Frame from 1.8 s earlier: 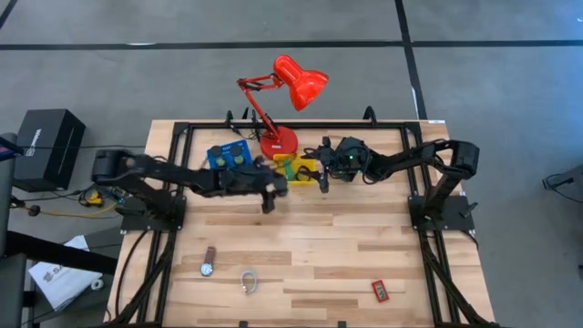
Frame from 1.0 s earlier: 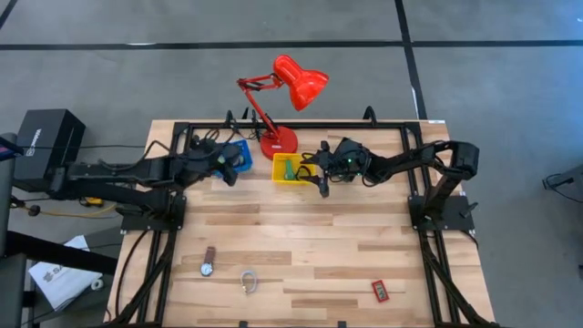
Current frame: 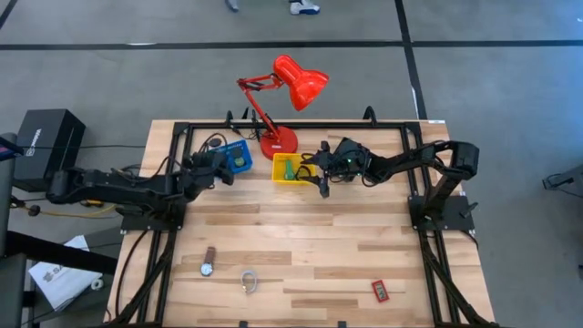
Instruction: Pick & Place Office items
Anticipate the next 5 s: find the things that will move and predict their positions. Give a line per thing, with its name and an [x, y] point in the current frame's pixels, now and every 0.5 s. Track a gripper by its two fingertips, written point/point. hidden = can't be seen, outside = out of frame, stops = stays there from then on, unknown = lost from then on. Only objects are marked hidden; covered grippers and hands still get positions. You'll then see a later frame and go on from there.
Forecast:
white wristwatch: [249, 282] [249, 282] [249, 282] [249, 282] [249, 282] [249, 282] [249, 282] [249, 282] [249, 282] [249, 282] [266, 257]
robot's left gripper: [217, 152]/[227, 156] [217, 152]/[227, 156] [216, 149]/[230, 156] [220, 143]/[234, 153] [243, 167]/[248, 184] [245, 171]/[248, 189] [250, 173]/[253, 190] [269, 196]/[268, 213] [262, 250]/[258, 266] [253, 264]/[249, 280] [257, 262]/[257, 263]
robot's right gripper: [299, 177]/[300, 164] [299, 177]/[300, 164] [299, 177]/[300, 164] [301, 180]/[301, 167] [294, 187]/[294, 173] [296, 218]/[292, 203] [324, 235]/[319, 220] [321, 234]/[318, 218] stops

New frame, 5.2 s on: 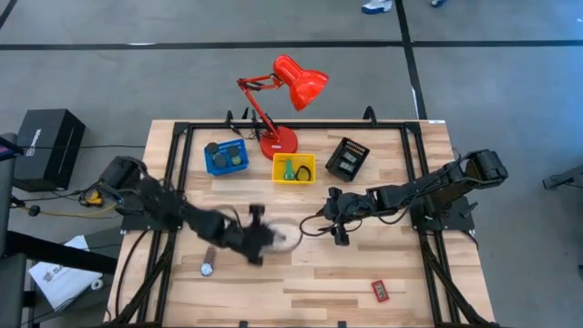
white wristwatch: [277, 241] [289, 154] [287, 156] stops
robot's left gripper: [276, 234]/[276, 234] [285, 147]/[285, 147] [285, 149]/[286, 151] [284, 149]/[287, 154] [292, 163]/[295, 171] [284, 187]/[286, 195] [260, 214]/[261, 220] stops
robot's right gripper: [318, 230]/[316, 215] [317, 229]/[316, 215] [318, 229]/[316, 215] [318, 230]/[316, 215] [317, 230]/[317, 215] [317, 229]/[316, 215] [316, 229]/[315, 215] [316, 229]/[315, 215] [335, 224]/[339, 213] [333, 226]/[335, 215] [328, 240]/[331, 231]

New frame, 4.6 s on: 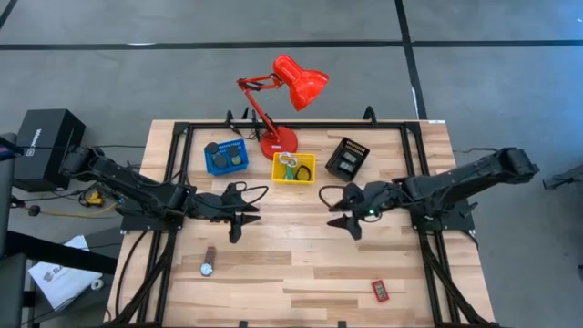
robot's left gripper: [259, 211]/[260, 217] [260, 210]/[260, 217] [260, 209]/[261, 215] [264, 178]/[266, 183] [262, 160]/[266, 165] stops
robot's right gripper: [328, 224]/[330, 212] [333, 245]/[337, 237] [368, 279]/[380, 273] [369, 292]/[383, 286] [377, 293]/[392, 289] [371, 294]/[384, 288] [368, 293]/[381, 287] [372, 291]/[384, 286] [362, 277]/[370, 272] [350, 204]/[355, 196] [339, 168]/[344, 160]

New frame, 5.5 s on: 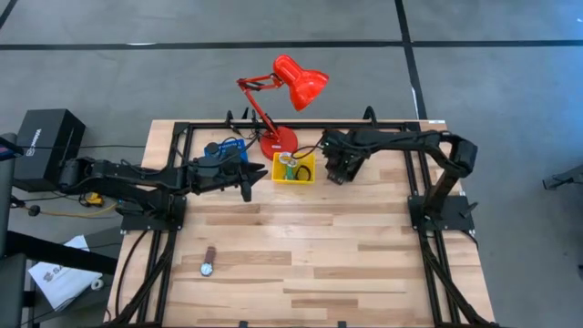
brown-strap wristwatch: [208, 261] [208, 261] [208, 261] [208, 261] [208, 261] [208, 261] [208, 261] [207, 262] [211, 259] [245, 235] [258, 182]
robot's left gripper: [265, 166]/[268, 171] [265, 166]/[268, 171] [265, 166]/[268, 171] [267, 172]/[269, 177] [268, 197]/[268, 203] [258, 232]/[258, 237] [212, 246]/[217, 250] [201, 251]/[212, 256] [204, 253]/[209, 256] [248, 235]/[248, 235] [255, 172]/[255, 173]
robot's right gripper: [335, 170]/[339, 162] [336, 174]/[341, 163] [333, 173]/[339, 161] [331, 175]/[336, 162] [319, 191]/[319, 175] [318, 189]/[318, 174] [316, 178]/[317, 162] stops

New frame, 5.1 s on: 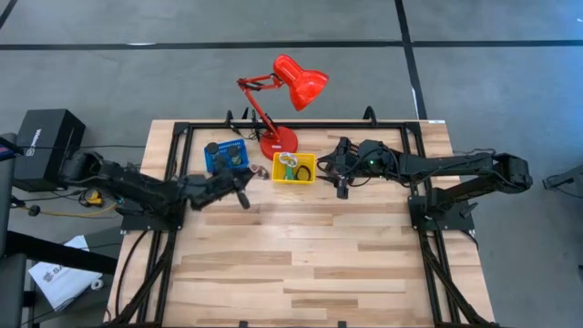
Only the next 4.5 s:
white wristwatch: [287, 159] [288, 160] [293, 162] [298, 165] stops
brown-strap wristwatch: [258, 171] [285, 164] [285, 167] [284, 171] stops
robot's left gripper: [257, 168]/[258, 168] [287, 165]/[287, 165] [282, 165]/[282, 166] [278, 163]/[281, 169] [278, 162]/[282, 169] [266, 156]/[268, 161] [227, 154]/[227, 154] [208, 154]/[208, 154] [211, 159]/[211, 159] [218, 163]/[218, 163]
robot's right gripper: [316, 176]/[317, 160] [310, 178]/[311, 163] [313, 181]/[314, 166] [313, 181]/[314, 166] [313, 181]/[313, 166] [314, 168]/[317, 153] [341, 169]/[344, 153] [367, 169]/[370, 154] [371, 171]/[376, 158] [369, 172]/[373, 159]

